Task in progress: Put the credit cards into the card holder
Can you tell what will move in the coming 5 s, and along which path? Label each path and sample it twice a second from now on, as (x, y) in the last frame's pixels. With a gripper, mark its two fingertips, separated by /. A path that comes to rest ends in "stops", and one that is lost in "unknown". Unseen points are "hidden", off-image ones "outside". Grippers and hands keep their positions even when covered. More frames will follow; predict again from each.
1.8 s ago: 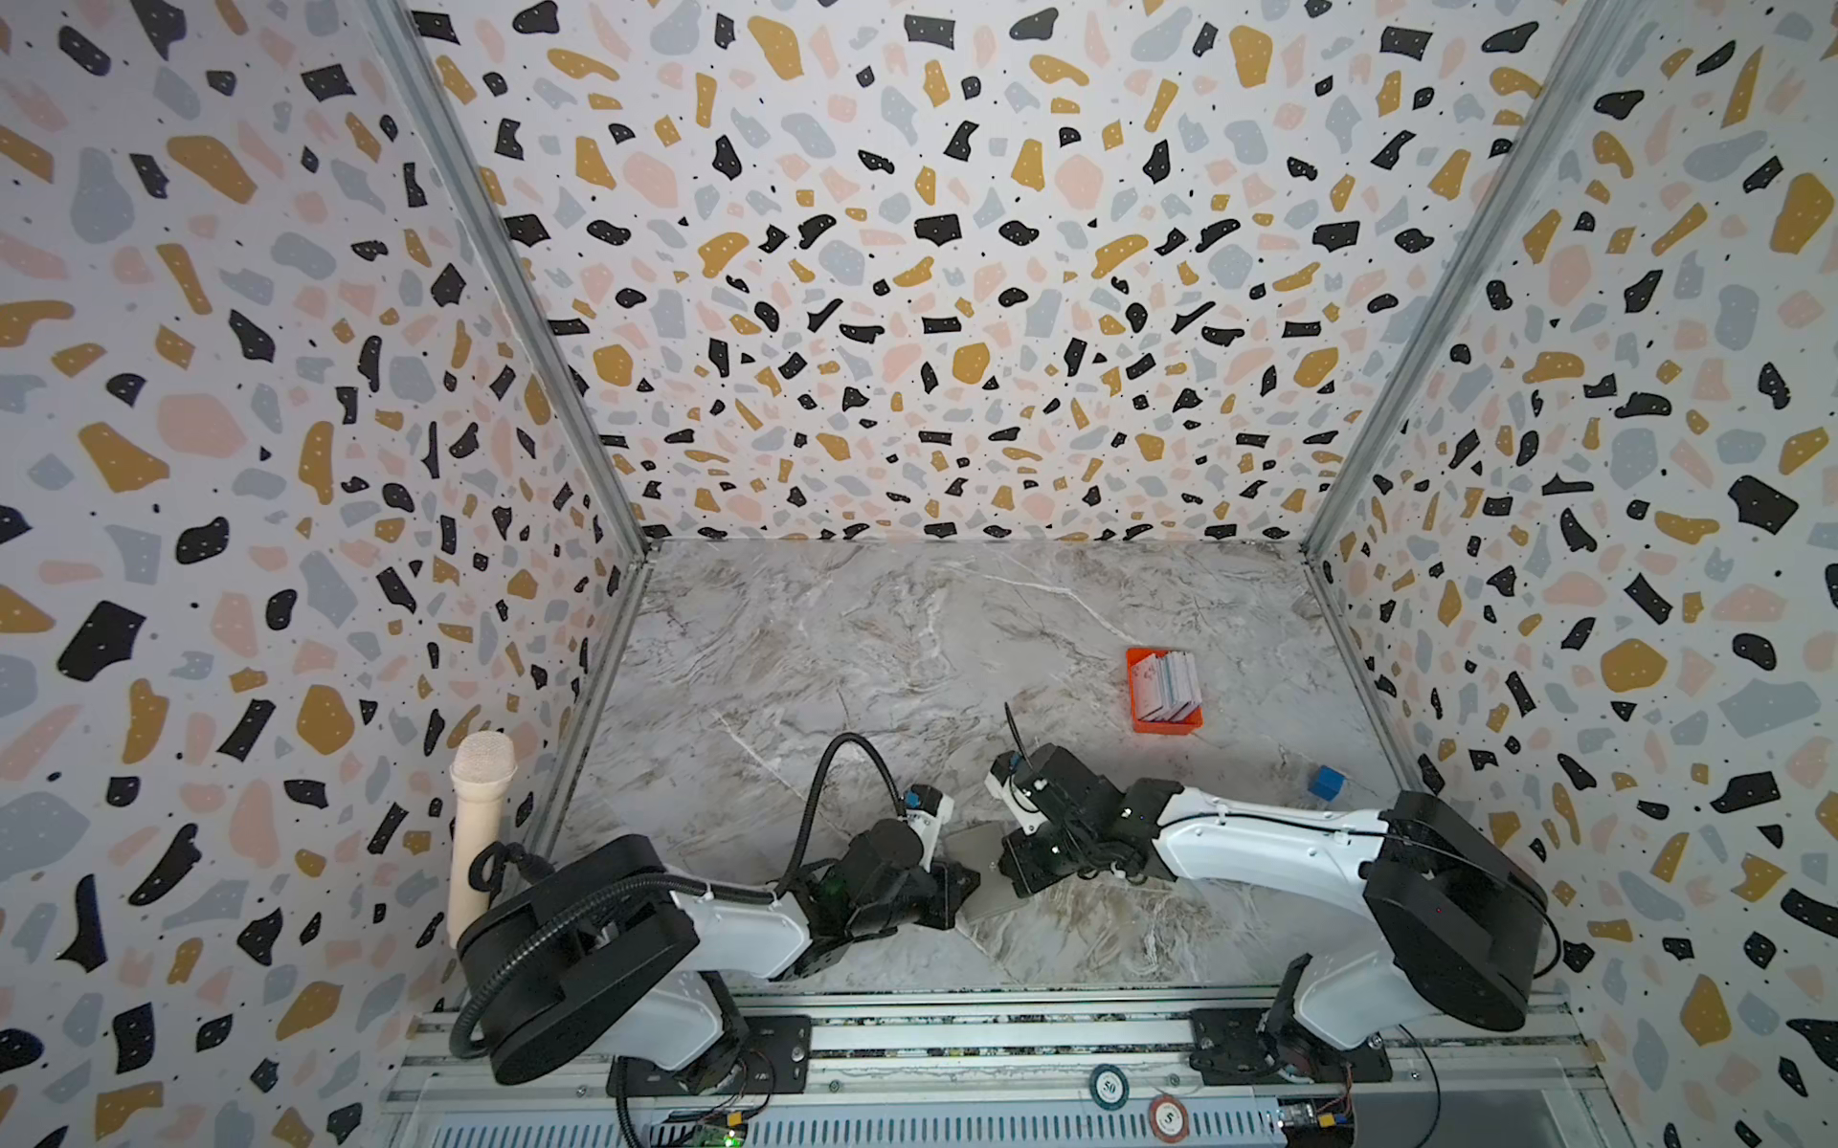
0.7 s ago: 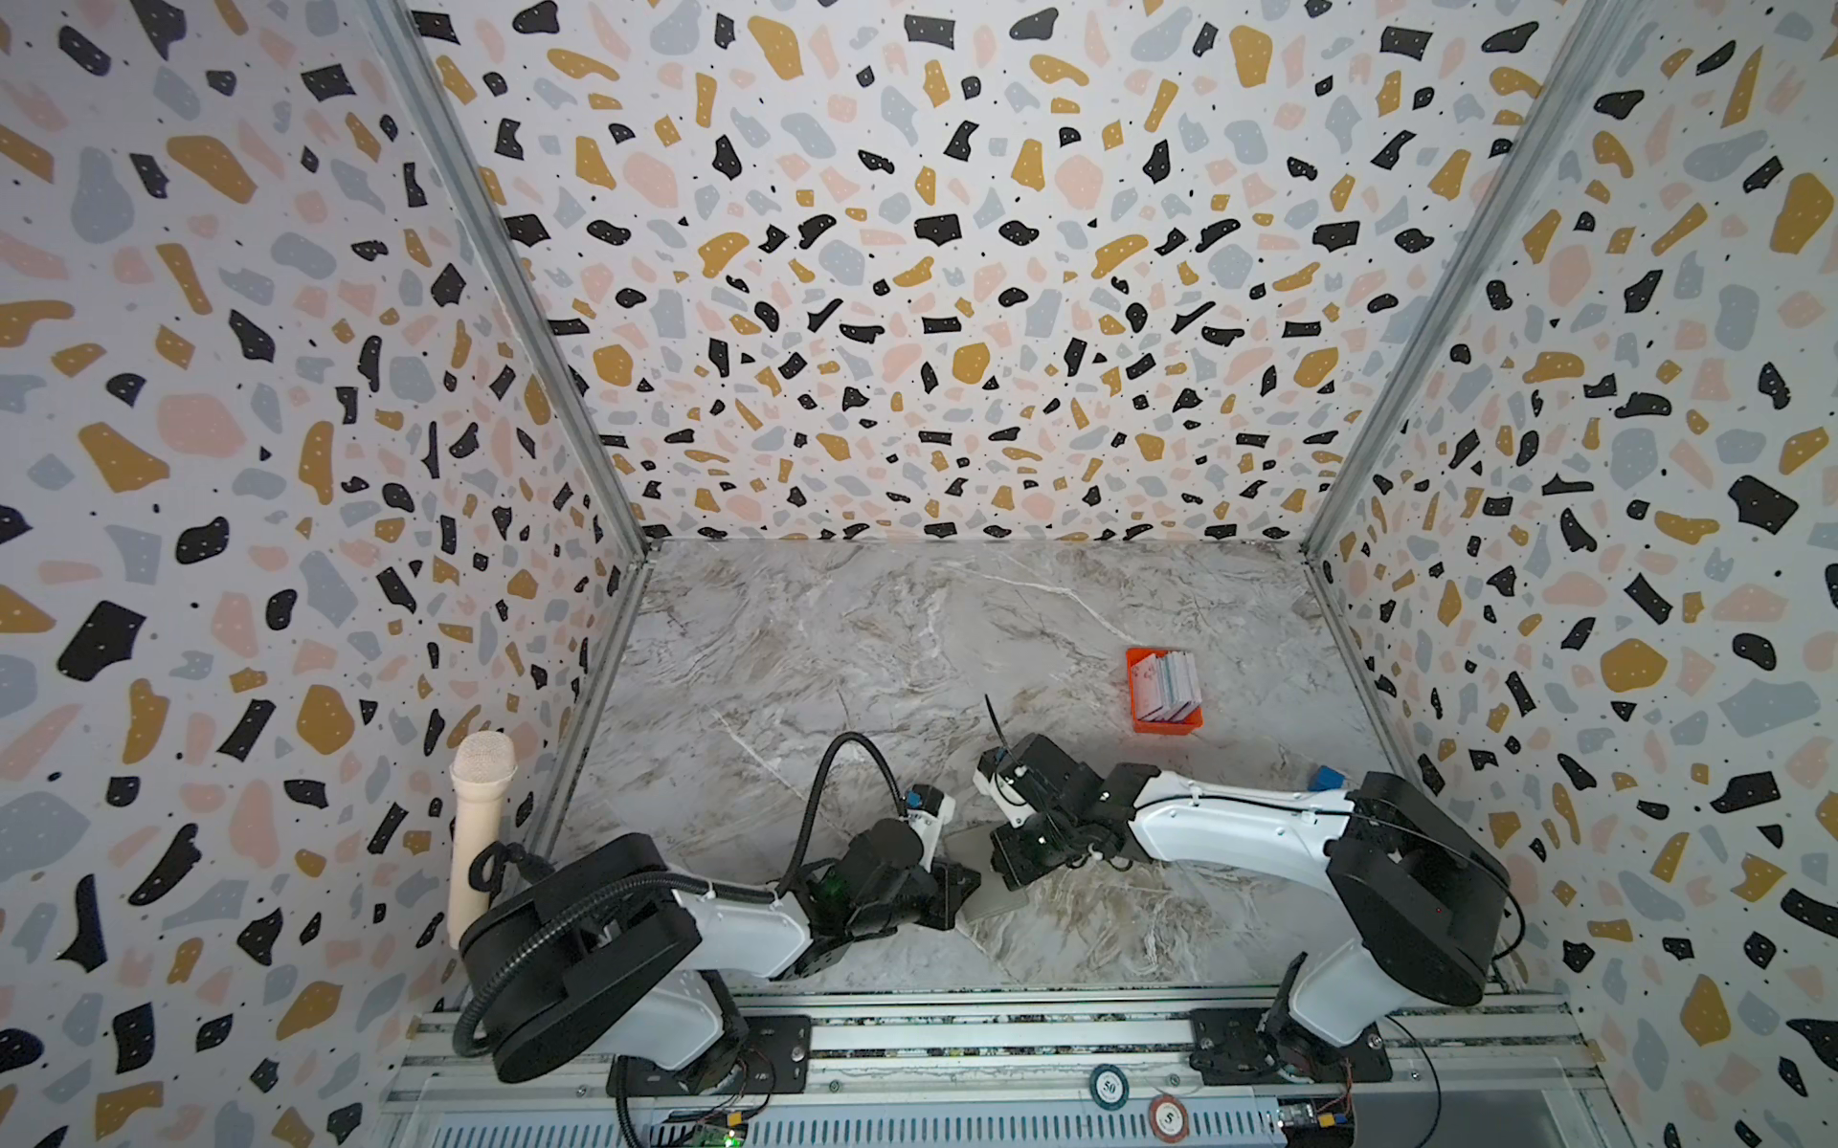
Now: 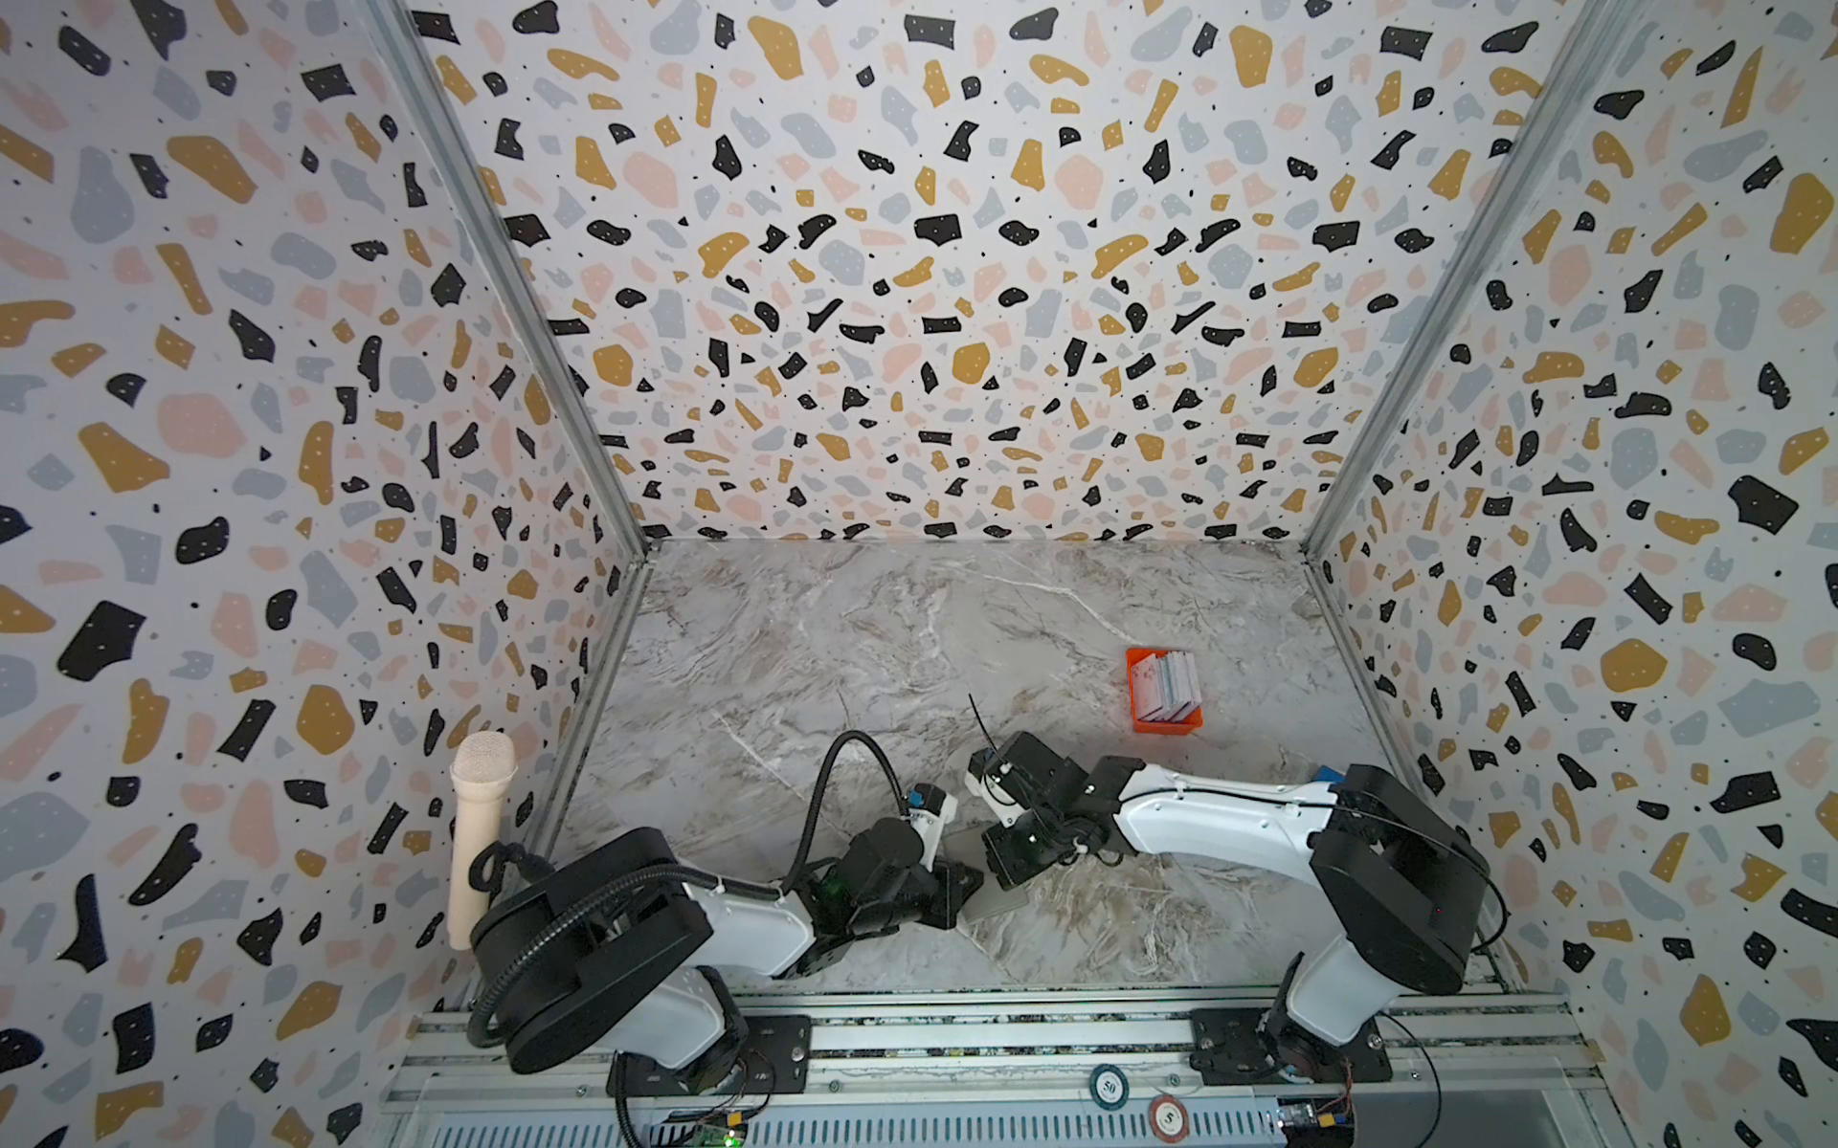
robot's left gripper: (981, 880)/(981, 880) (980, 881)/(980, 881) (975, 865)/(980, 866) (930, 789)/(988, 799) (811, 718)/(892, 709) (657, 726)/(728, 678) (626, 759)/(694, 715) (652, 766)/(727, 735) (655, 744)/(730, 713) stops
robot's right gripper: (991, 869)/(992, 869) (994, 879)/(994, 879) (966, 869)/(989, 852) (1008, 826)/(1056, 792) (1057, 810)/(1115, 786) (1087, 799)/(1148, 781) (1103, 797)/(1166, 780) (1106, 798)/(1174, 781) (1155, 751)/(1231, 754) (1207, 720)/(1285, 726) (1196, 712)/(1268, 713)

